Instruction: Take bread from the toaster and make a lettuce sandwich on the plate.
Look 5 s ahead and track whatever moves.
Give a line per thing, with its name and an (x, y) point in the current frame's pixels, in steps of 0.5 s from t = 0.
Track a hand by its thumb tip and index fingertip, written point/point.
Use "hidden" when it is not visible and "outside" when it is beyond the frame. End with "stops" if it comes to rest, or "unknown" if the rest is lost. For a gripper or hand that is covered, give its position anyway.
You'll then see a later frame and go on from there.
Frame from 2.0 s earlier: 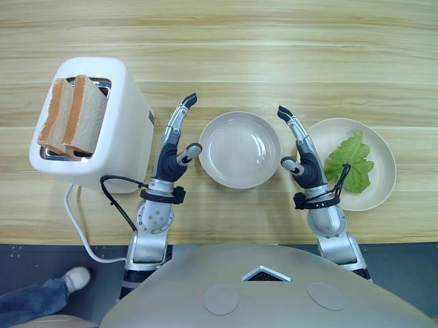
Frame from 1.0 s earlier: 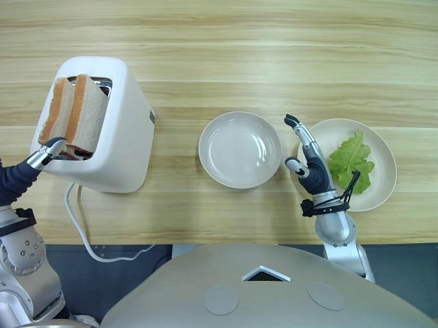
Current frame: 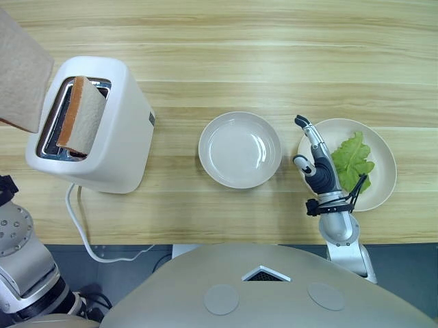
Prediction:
white bread slice: (12, 74) (124, 65) (279, 123) (252, 135) (244, 144) (241, 148) stops
green lettuce leaf: (349, 164) (349, 164) (349, 164) (349, 164) (349, 164) (349, 164) (349, 164) (355, 160) (358, 155) (350, 159) (351, 159)
large cream plate: (347, 164) (347, 164) (347, 164) (347, 164) (347, 164) (347, 164) (347, 164) (352, 158) (356, 150) (349, 152) (349, 152)
left robot hand: (0, 92)/(0, 72) (112, 61)/(111, 40) (268, 99)/(265, 85) (246, 116)/(242, 103) (239, 125)/(235, 112) (244, 114)/(232, 77) (241, 124)/(226, 85) (242, 128)/(228, 91) (242, 129)/(228, 93) (240, 129)/(227, 96) (240, 130)/(227, 98)
right robot hand: (296, 159)/(296, 120) (344, 129)/(347, 85) (377, 123)/(389, 84) (363, 145)/(374, 110) (359, 148)/(371, 109) (357, 153)/(368, 113) (356, 169)/(364, 126) (359, 168)/(361, 138) (365, 158)/(361, 146) (360, 166)/(356, 145) (354, 183)/(351, 140)

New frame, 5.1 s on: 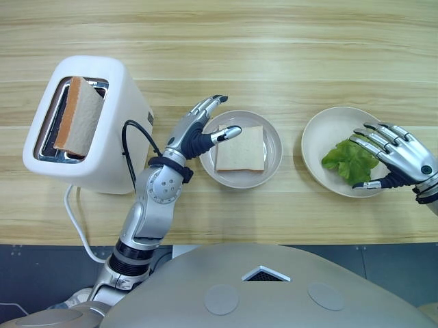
green lettuce leaf: (351, 159) (344, 158) (340, 157) (343, 156) (348, 146) (348, 125) (344, 136) (341, 147) (338, 155) (339, 157) (345, 126)
large cream plate: (349, 152) (349, 152) (349, 152) (349, 152) (358, 141) (353, 116) (349, 127) (346, 137) (345, 141) (344, 143) (348, 143)
left robot hand: (240, 130)/(227, 98) (239, 131)/(227, 103) (235, 131)/(222, 104) (232, 128)/(220, 103) (234, 131)/(222, 106) (235, 132)/(223, 107) (232, 133)/(221, 109) (229, 135)/(218, 112) (228, 136)/(217, 114) (227, 137)/(216, 115) (222, 129)/(212, 105)
right robot hand: (353, 187)/(350, 139) (344, 166)/(341, 150) (344, 165)/(339, 154) (359, 147)/(359, 135) (331, 177)/(329, 150) (341, 156)/(339, 148) (344, 162)/(338, 136) (346, 167)/(338, 123) (338, 166)/(331, 138) (335, 170)/(327, 144) (345, 145)/(337, 131)

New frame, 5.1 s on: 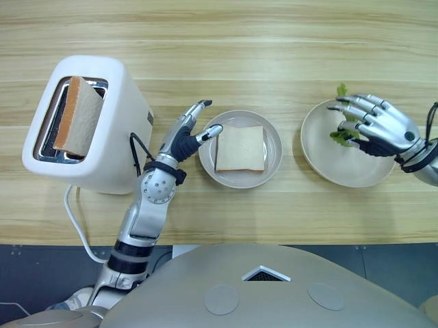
white bread slice: (78, 116) (79, 116) (81, 115) (82, 114) (81, 113) (46, 72) (203, 70) (246, 91) (246, 114) (247, 137) (243, 137)
green lettuce leaf: (346, 120) (308, 128) (270, 135) (245, 139) (236, 142) stops
left robot hand: (221, 128)/(211, 102) (154, 137)/(114, 107) (88, 146)/(17, 111) (106, 139)/(46, 106) (87, 133)/(55, 118) (24, 91)/(13, 84) (170, 67)/(160, 52) (217, 80)/(209, 65) (226, 99)/(221, 87) (235, 119)/(232, 109) (230, 120)/(227, 110)
right robot hand: (347, 139)/(339, 128) (308, 147)/(299, 134) (268, 154)/(260, 140) (244, 159)/(236, 146) (236, 175)/(220, 141) (251, 151)/(236, 94) (327, 93)/(328, 27) (323, 103)/(324, 38) (295, 131)/(294, 68) (267, 159)/(263, 98) (248, 180)/(240, 133)

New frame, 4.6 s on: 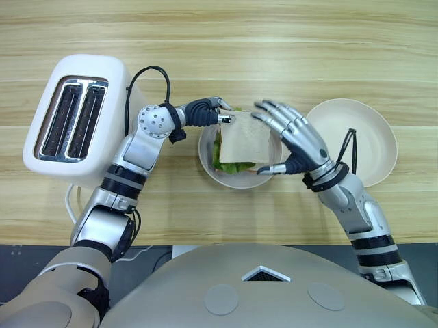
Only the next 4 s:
white bread slice: (240, 148) (240, 148) (242, 152) (240, 154) (239, 154) (240, 153) (239, 138) (223, 96) (223, 88)
white bread slice: (246, 137) (242, 137) (243, 144) (241, 145) (241, 144) (241, 143) (239, 129) (221, 86) (220, 76)
green lettuce leaf: (235, 145) (234, 144) (235, 151) (233, 152) (233, 152) (233, 151) (233, 137) (220, 96) (220, 87)
small grey plate: (240, 150) (240, 150) (240, 152) (238, 154) (237, 154) (238, 153) (238, 138) (222, 97) (222, 87)
left robot hand: (233, 119)/(231, 109) (229, 121)/(227, 111) (243, 71)/(230, 29) (227, 102)/(218, 37) (216, 167)/(215, 129) (215, 217)/(219, 211) (231, 194)/(234, 187) (214, 152)/(218, 139) (191, 191)/(210, 147)
right robot hand: (258, 172)/(253, 115) (246, 182)/(237, 137) (249, 190)/(236, 150) (249, 171)/(237, 131) (269, 191)/(258, 168) (286, 215)/(278, 210) (271, 199)/(264, 193) (255, 151)/(246, 144) (279, 184)/(247, 172)

